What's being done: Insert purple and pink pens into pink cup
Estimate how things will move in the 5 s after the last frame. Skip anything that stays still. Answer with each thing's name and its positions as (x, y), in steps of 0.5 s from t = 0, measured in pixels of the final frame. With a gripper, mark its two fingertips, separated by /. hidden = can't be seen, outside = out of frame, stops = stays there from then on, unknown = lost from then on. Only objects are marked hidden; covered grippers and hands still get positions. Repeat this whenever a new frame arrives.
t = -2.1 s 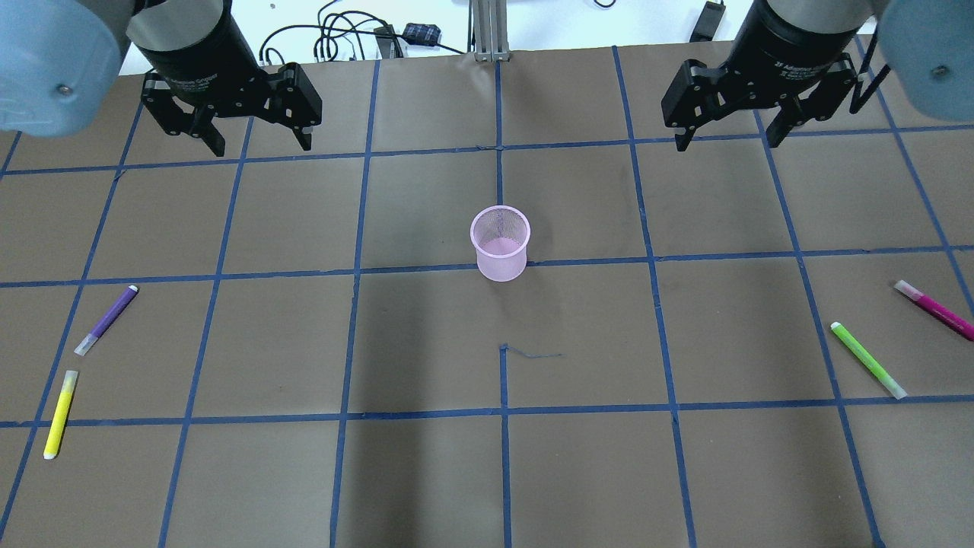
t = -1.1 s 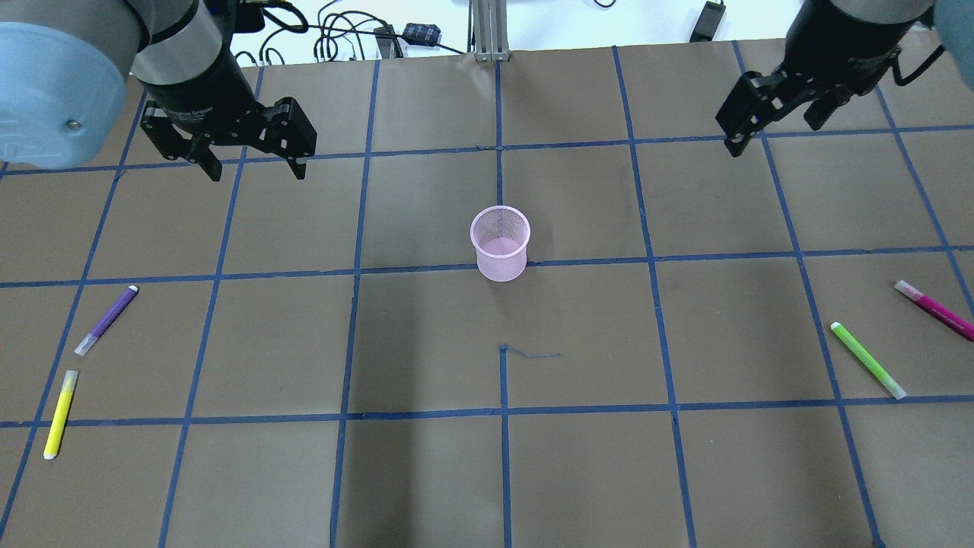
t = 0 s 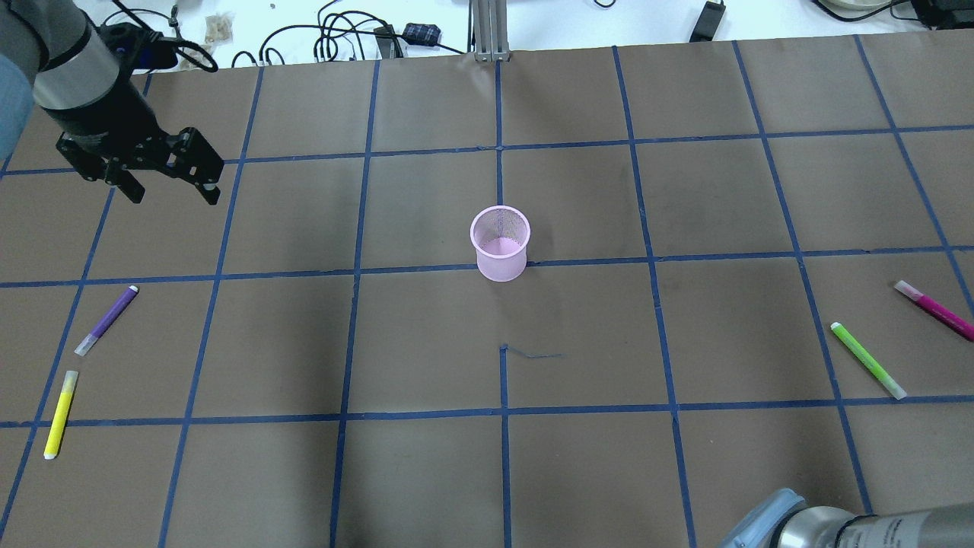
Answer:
purple pen: (107, 320) (107, 320) (107, 320) (107, 320) (107, 320) (105, 319) (101, 317) (105, 305) (122, 278) (155, 252) (182, 241)
pink pen: (937, 311) (937, 311) (937, 311) (937, 311) (937, 311) (941, 303) (946, 255) (877, 177) (770, 125) (648, 158) (560, 220)
robot's left gripper: (146, 197)/(215, 199) (107, 249)/(161, 258) (93, 269)/(140, 283) (110, 278)/(143, 302) (106, 283)/(139, 309) (114, 289)/(139, 308) (124, 294)/(135, 303) (121, 283)/(130, 290) (139, 250)/(149, 257) (170, 221)/(183, 225) (198, 205)/(210, 208)
robot's right gripper: outside outside outside outside outside outside outside (937, 167)/(940, 156) (806, 116)/(812, 105) (669, 173)/(679, 165) (569, 243)/(581, 238)

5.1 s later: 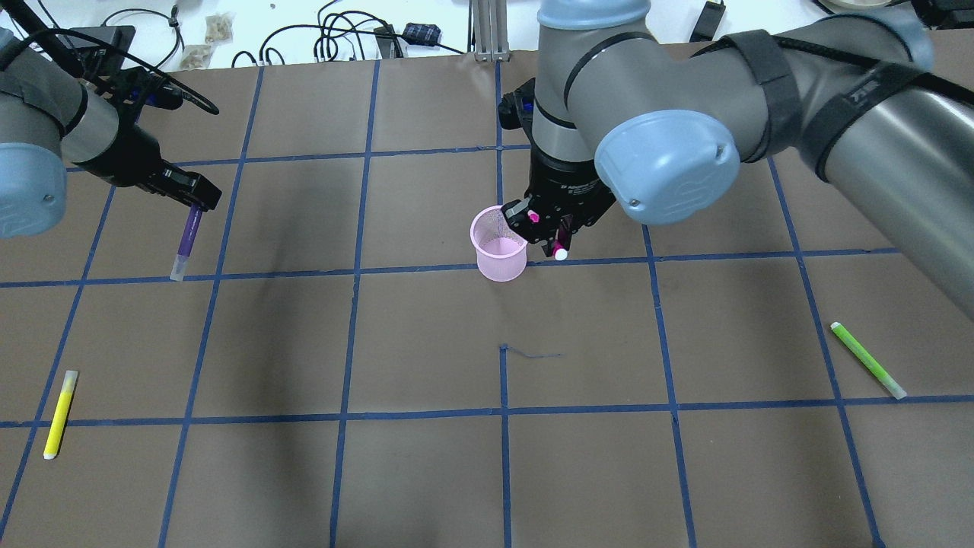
purple pen: (187, 239) (214, 230) (226, 226) (229, 224) (277, 209) (344, 187) (411, 165) (463, 164) (475, 165) (486, 181) (491, 193)
pink pen: (545, 231) (523, 229) (514, 234) (514, 244) (510, 247) (504, 247) (498, 248) stops
robot's left gripper: (201, 204)/(214, 207) (230, 193)/(244, 196) (236, 190)/(249, 192) (239, 188)/(252, 190) (238, 186)/(252, 188) (288, 161)/(301, 163) (404, 122)/(419, 123) (456, 128)/(472, 128) (470, 128)/(487, 128) (478, 145)/(494, 146) (484, 160)/(500, 160)
robot's right gripper: (554, 251)/(566, 247) (518, 258)/(530, 255) (528, 239)/(540, 235) (532, 248)/(545, 243) (524, 225)/(576, 209) (605, 140)/(678, 123) (672, 167)/(746, 151) stops

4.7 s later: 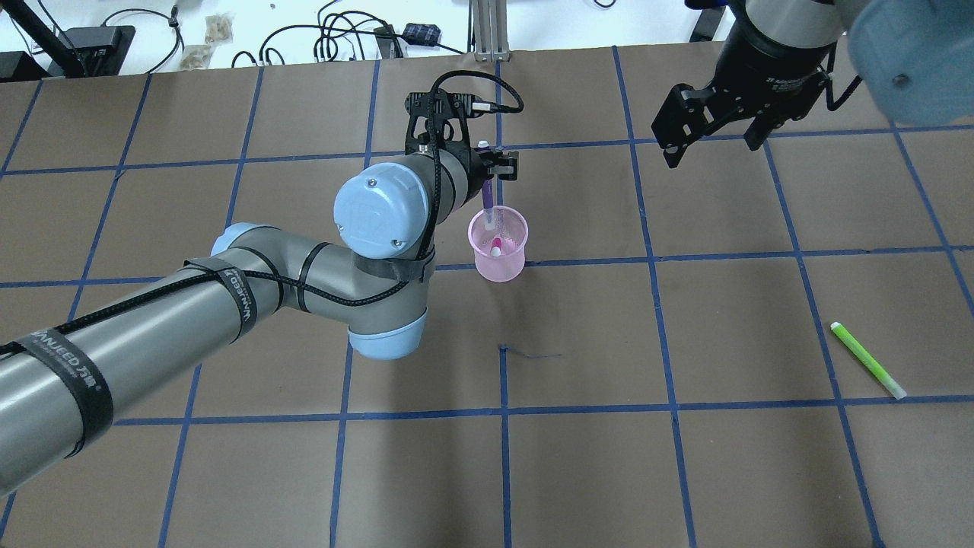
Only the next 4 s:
purple pen: (487, 187) (492, 196) (495, 209) (497, 223) (498, 231) stops
robot's left gripper: (480, 152)/(496, 153) (486, 162)/(501, 162) (497, 161)/(512, 162) (497, 169)/(512, 170) (480, 175)/(519, 177) (440, 151)/(497, 149) (324, 135)/(390, 129) (239, 156)/(315, 154) (229, 158)/(307, 156)

